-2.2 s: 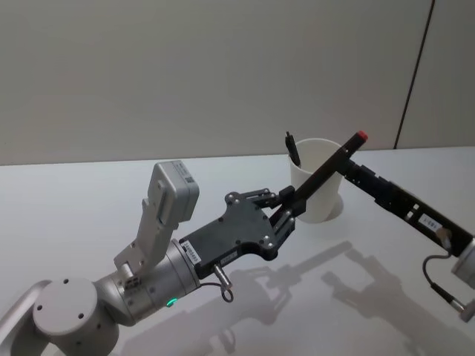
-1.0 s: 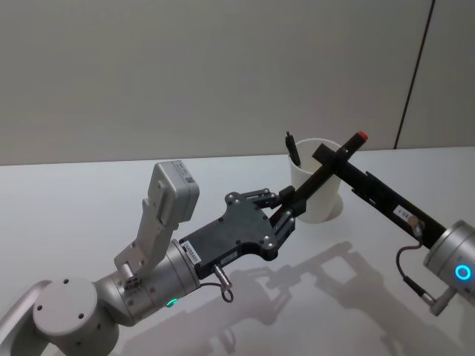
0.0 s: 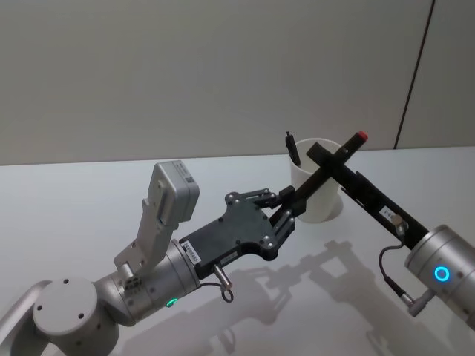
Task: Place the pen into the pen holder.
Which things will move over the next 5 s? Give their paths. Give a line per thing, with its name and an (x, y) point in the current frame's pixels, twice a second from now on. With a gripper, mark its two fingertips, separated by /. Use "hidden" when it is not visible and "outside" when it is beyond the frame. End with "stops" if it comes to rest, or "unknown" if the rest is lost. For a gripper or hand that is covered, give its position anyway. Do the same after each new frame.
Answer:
black marker with red ends: (316, 179) (316, 179) (316, 179) (316, 179) (316, 178) (316, 178) (316, 178) (316, 179) (318, 175) (338, 151) (355, 125)
robot's left gripper: (294, 195)/(302, 203) (294, 195)/(302, 203) (294, 195)/(302, 203) (294, 195)/(302, 203) (294, 195)/(302, 203) (294, 195)/(302, 203) (294, 194)/(303, 204) (287, 184)/(314, 213) (281, 179)/(319, 220) stops
robot's right gripper: (314, 147)/(338, 167) (314, 148)/(338, 168) (316, 147)/(339, 167) (316, 145)/(339, 165) (318, 147)/(335, 162) (325, 152)/(331, 158) (327, 154)/(331, 158) (327, 154)/(331, 158) (328, 150)/(333, 154) (346, 129)/(352, 131) (360, 104)/(369, 104)

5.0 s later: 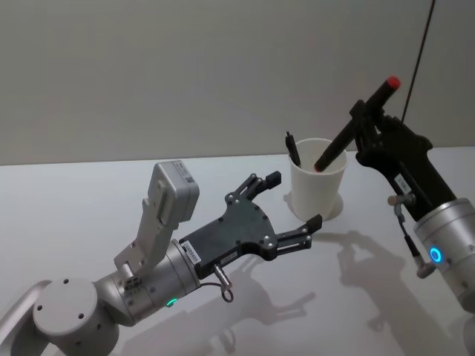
black marker with red ends: (355, 125) (357, 123) (358, 122) (355, 124) (336, 157) (321, 183) stops
robot's left gripper: (281, 179)/(319, 220) (281, 179)/(319, 220) (281, 179)/(319, 220) (281, 179)/(319, 220) (281, 179)/(319, 220) (281, 179)/(319, 220) (281, 179)/(319, 220) (281, 178)/(319, 220) (265, 166)/(306, 203) (238, 148)/(281, 178) (208, 131)/(254, 157)
robot's right gripper: (360, 104)/(369, 104) (362, 94)/(374, 92) (359, 94)/(371, 90) (349, 104)/(359, 101) (338, 118)/(351, 115) (322, 125)/(359, 116) (317, 127)/(370, 114) (334, 124)/(388, 113) (353, 148)/(405, 135) (365, 164)/(416, 149) (365, 165)/(416, 149)

